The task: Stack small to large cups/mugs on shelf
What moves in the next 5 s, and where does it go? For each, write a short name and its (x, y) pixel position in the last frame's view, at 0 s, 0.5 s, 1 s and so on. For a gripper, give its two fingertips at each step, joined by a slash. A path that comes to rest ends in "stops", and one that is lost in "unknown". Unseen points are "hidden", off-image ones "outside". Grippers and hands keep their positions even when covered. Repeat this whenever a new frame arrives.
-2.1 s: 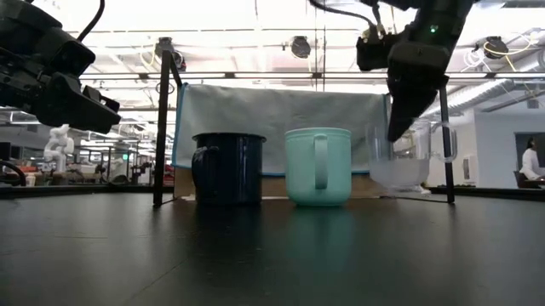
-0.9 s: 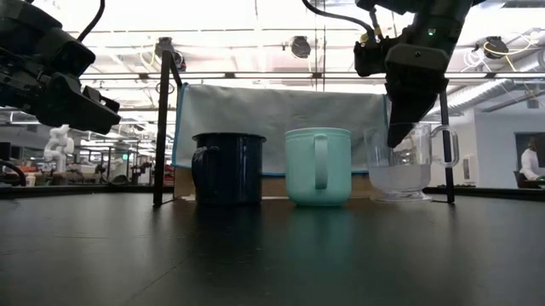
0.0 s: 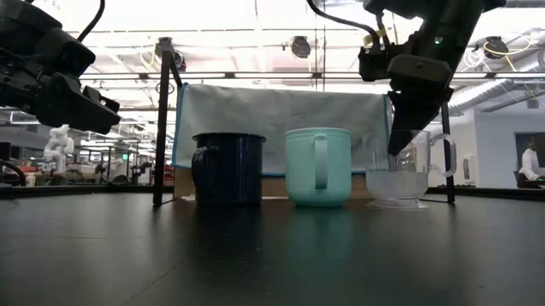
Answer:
clear glass mug: (404, 168) (412, 168) (403, 168) (391, 169) (390, 170) (393, 170) (398, 170) (404, 170) stops
right gripper: (392, 155)/(394, 153) (395, 155)/(397, 153) (388, 156)/(390, 154) (380, 158)/(383, 157) (383, 159)/(385, 158) (387, 160)/(389, 159) (389, 163)/(391, 161) (391, 166)/(393, 163) (385, 164)/(387, 161) (381, 146)/(383, 144) (367, 125)/(370, 122)

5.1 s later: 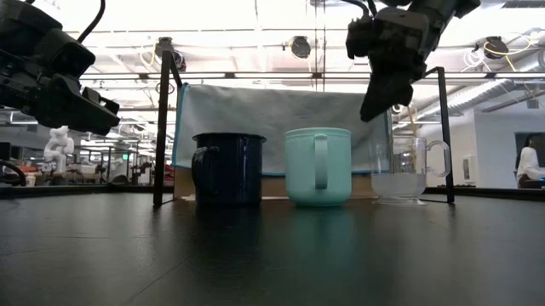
left gripper: (118, 121)/(118, 106) (118, 121)/(118, 106) (118, 122)/(118, 107) (110, 94)/(117, 82) (118, 57)/(118, 58) (132, 34)/(121, 57) (133, 37)/(121, 61) (130, 32)/(116, 60) (130, 43)/(115, 65) stops
right gripper: (364, 121)/(367, 117) (360, 58)/(383, 62) (385, 2)/(406, 14) (410, 25)/(432, 42) (424, 35)/(449, 58) (428, 36)/(451, 61) (437, 30)/(453, 64) (442, 30)/(457, 72) (435, 38)/(456, 81) (435, 42)/(454, 84) (437, 46)/(452, 87)

